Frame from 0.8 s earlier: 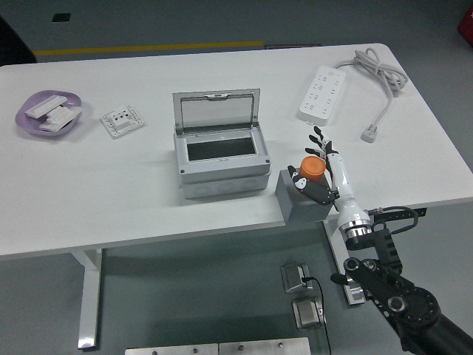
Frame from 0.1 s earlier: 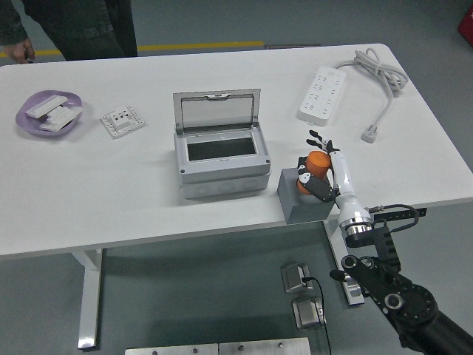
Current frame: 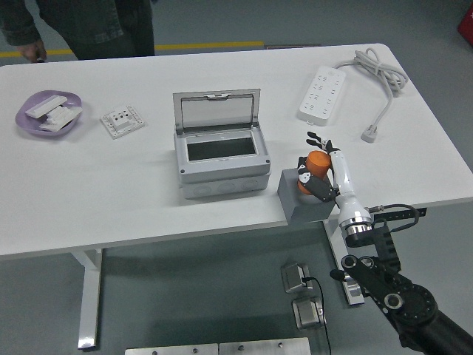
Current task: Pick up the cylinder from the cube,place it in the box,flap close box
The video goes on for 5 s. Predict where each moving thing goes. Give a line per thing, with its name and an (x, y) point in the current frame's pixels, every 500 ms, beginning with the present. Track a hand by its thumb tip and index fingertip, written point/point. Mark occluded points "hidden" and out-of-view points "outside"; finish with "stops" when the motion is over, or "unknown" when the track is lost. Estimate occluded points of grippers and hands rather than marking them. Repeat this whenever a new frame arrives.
orange cylinder: (314, 172) (311, 160) (289, 136) (257, 126) (241, 132) (237, 138) (233, 141) (214, 156) stops
white and black robot hand: (302, 158)/(307, 141) (296, 145)/(297, 130) (270, 126)/(266, 112) (237, 122)/(230, 109) (221, 130)/(214, 119) (215, 135)/(208, 125) (216, 139)/(204, 119) (208, 147)/(199, 99) (202, 125)/(195, 71) (236, 104)/(241, 54) (232, 122)/(233, 77)
human hand on the left: (44, 58)/(38, 64) (97, 45)/(90, 54) (133, 34)/(132, 42) (143, 34)/(144, 40) (141, 37)/(141, 43) stops
human hand on the right: outside (245, 49)/(248, 54) (224, 79)/(228, 90) (210, 100)/(215, 118) stops

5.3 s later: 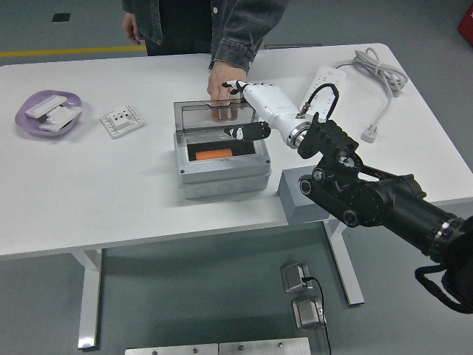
transparent box lid: (217, 116) (218, 126) (220, 138) stops
white and black robot hand: (225, 130)/(222, 85) (215, 149)/(201, 103) (211, 158)/(203, 114) (232, 153)/(229, 112) (299, 129)/(308, 85) (352, 174)/(370, 125) (357, 194)/(375, 138) (354, 197)/(370, 141) (340, 198)/(354, 143) (336, 201)/(347, 146) (334, 203)/(344, 149)
human hand on the left: (140, 38)/(139, 44) (140, 35)/(140, 43) (126, 13)/(124, 20) (49, 15)/(47, 20) outside outside outside outside outside outside outside
human hand on the right: (209, 97)/(216, 121) (209, 97)/(215, 118) (209, 97)/(214, 112) (102, 68)/(106, 73) outside outside outside outside outside outside outside

